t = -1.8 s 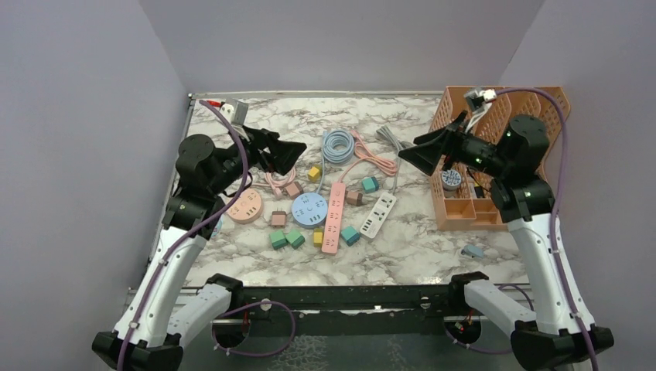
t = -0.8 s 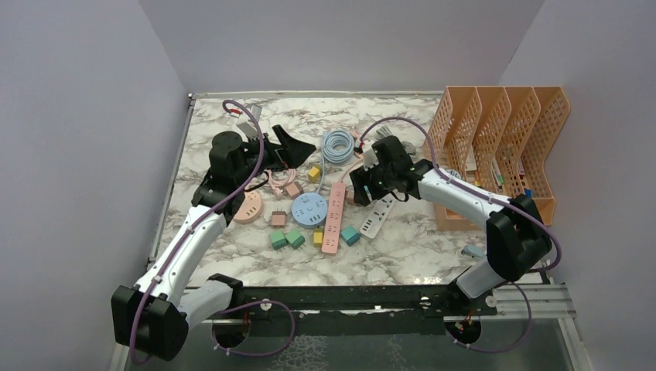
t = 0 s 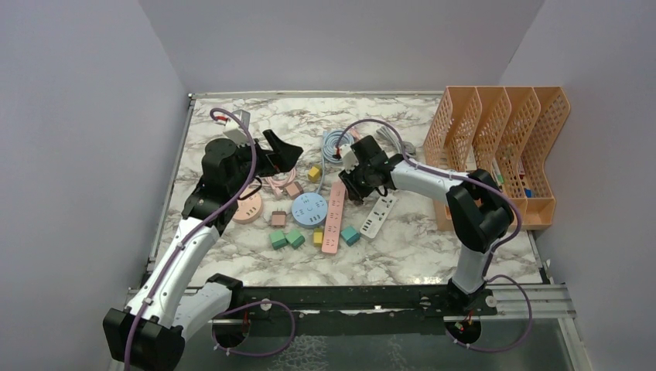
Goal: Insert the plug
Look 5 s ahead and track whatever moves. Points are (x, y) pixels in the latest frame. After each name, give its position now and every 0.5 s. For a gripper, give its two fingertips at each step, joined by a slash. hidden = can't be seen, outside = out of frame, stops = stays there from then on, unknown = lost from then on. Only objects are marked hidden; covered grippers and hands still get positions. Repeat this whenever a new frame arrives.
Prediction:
pink plug adapter: (354, 197) (335, 187) (323, 185) (323, 193) (324, 198) (326, 197) (326, 193) (325, 191) (291, 173) hidden hidden
robot's left gripper: (277, 151)/(301, 148) (277, 156)/(303, 159) (298, 172)/(315, 181) (314, 188)/(319, 193) (320, 196)/(323, 199) (322, 196)/(324, 199) (322, 193)/(325, 197) (323, 192)/(325, 195) (287, 172)/(293, 173) (246, 187)/(253, 185) (239, 198)/(244, 193)
robot's right gripper: (350, 198)/(355, 193) (336, 184)/(340, 179) (320, 190)/(320, 185) (322, 197)/(320, 192) (323, 199)/(321, 195) (326, 204)/(321, 194) (326, 204)/(324, 199) (324, 202)/(322, 198) (333, 195)/(340, 180) (341, 185)/(354, 174) (343, 189)/(356, 181)

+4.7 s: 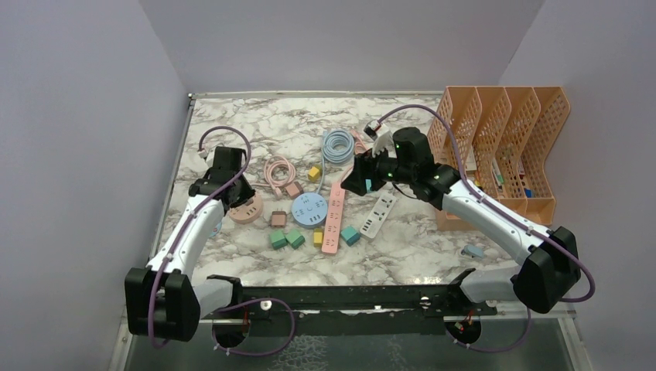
round pink power strip: (245, 205) (245, 205) (245, 205) (245, 205) (245, 205) (245, 205) (245, 205) (245, 205) (245, 203) (248, 195) (250, 190)
coiled pink cord: (279, 173) (279, 173) (279, 173) (279, 173) (279, 173) (279, 173) (279, 173) (279, 173) (281, 171) (284, 166) (288, 163)
robot's left gripper: (242, 196)/(248, 193) (239, 196)/(245, 191) (241, 194)/(247, 190) (242, 194)/(247, 189) (244, 192)/(249, 187) (243, 195)/(248, 190) (243, 195)/(248, 191) (245, 195)/(251, 191) (247, 195)/(253, 191) (250, 188)/(255, 184) (250, 187)/(264, 178)

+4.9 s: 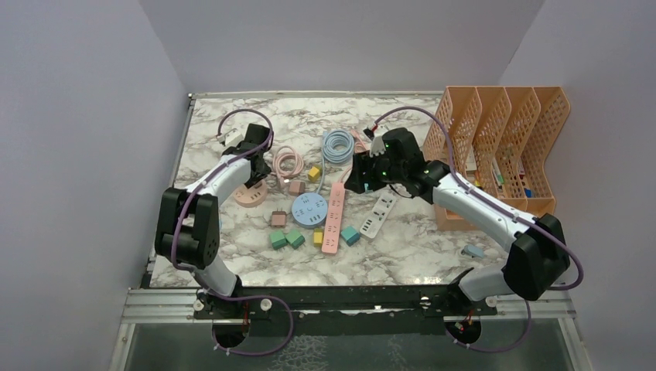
pink plug adapter: (278, 218) (278, 218) hidden hidden hidden hidden hidden hidden hidden (329, 154) (328, 142)
robot's left gripper: (252, 182)/(260, 176) (246, 178)/(265, 169) (265, 213)/(289, 208) (271, 220)/(283, 218) (281, 208)/(294, 207) (313, 178)/(324, 183) (321, 178)/(329, 187) (324, 181)/(332, 191) (316, 171)/(338, 189) (312, 152)/(331, 155) (328, 143)/(332, 138)
robot's right gripper: (345, 185)/(360, 180) (340, 187)/(356, 185) (334, 190)/(349, 189) (334, 192)/(350, 191) (331, 191)/(346, 190) (322, 175)/(336, 174) (323, 180)/(335, 180) (322, 185)/(330, 185) (328, 182)/(331, 182) (336, 152)/(339, 152) (335, 141)/(335, 142)

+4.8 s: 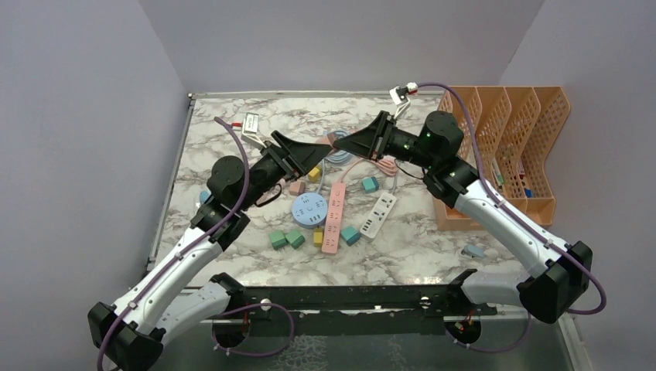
pink plug adapter: (328, 142) (327, 141) (328, 143) hidden hidden hidden (242, 191) (242, 191) (242, 191) (241, 188) (240, 185)
robot's left gripper: (320, 151)/(330, 145) (326, 140)/(328, 137) (326, 141)/(326, 139) (304, 154)/(309, 149) (247, 188)/(254, 182) (239, 188)/(246, 183) stops
robot's right gripper: (335, 144)/(336, 144) (335, 140)/(335, 140) (334, 141)/(333, 143) (347, 148)/(356, 151) (354, 159)/(368, 163) (352, 161)/(367, 164) (352, 160)/(367, 164) (351, 162)/(367, 165) (351, 162)/(367, 165) (353, 164)/(368, 168) (354, 166)/(369, 171)

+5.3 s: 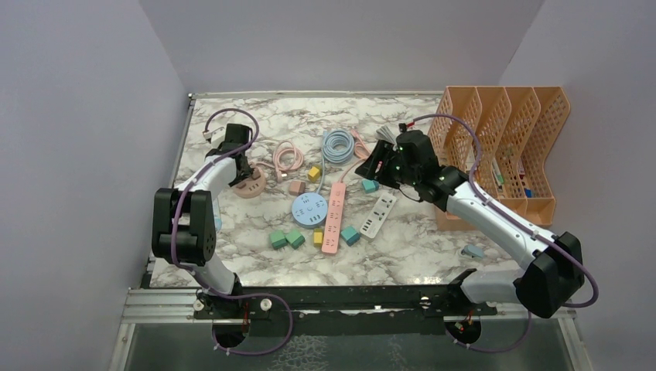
yellow plug adapter: (314, 173) (314, 173) (314, 173) (314, 173) hidden hidden hidden (337, 165) (339, 179) (337, 181) (335, 172)
robot's left gripper: (235, 182)/(242, 178) (228, 180)/(244, 172) (269, 177)/(292, 175) (302, 177)/(321, 181) (306, 175)/(321, 179) (307, 176)/(318, 179) (313, 172)/(319, 174) (335, 170)/(339, 174) (339, 182)/(340, 188) (339, 185)/(339, 192) (341, 176)/(341, 190)
robot's right gripper: (357, 170)/(372, 176) (362, 170)/(378, 175) (372, 191)/(390, 195) (377, 203)/(393, 209) (370, 201)/(386, 207) (364, 197)/(380, 202) (352, 187)/(367, 190) (340, 162)/(354, 154) (338, 175)/(346, 155) (337, 179)/(339, 172) (339, 164)/(341, 161)

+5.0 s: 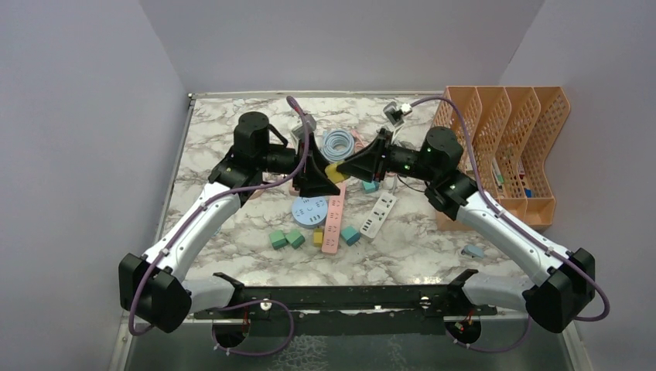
yellow plug adapter: (335, 172) (338, 148) (336, 145) (334, 146) (312, 161) (295, 198) (298, 209) stops
robot's left gripper: (341, 176)/(341, 191) (336, 144)/(340, 152) (336, 142)/(338, 144) (337, 147)/(338, 148) (308, 165)/(314, 163) (287, 206)/(295, 203) (294, 207)/(302, 204) (296, 210)/(304, 208) stops
robot's right gripper: (339, 165)/(341, 162) (343, 143)/(343, 140) (340, 139)/(340, 137) (339, 139)/(341, 136) (356, 154)/(366, 158) (365, 181)/(377, 187) (376, 191)/(391, 194) (377, 196)/(392, 199) stops

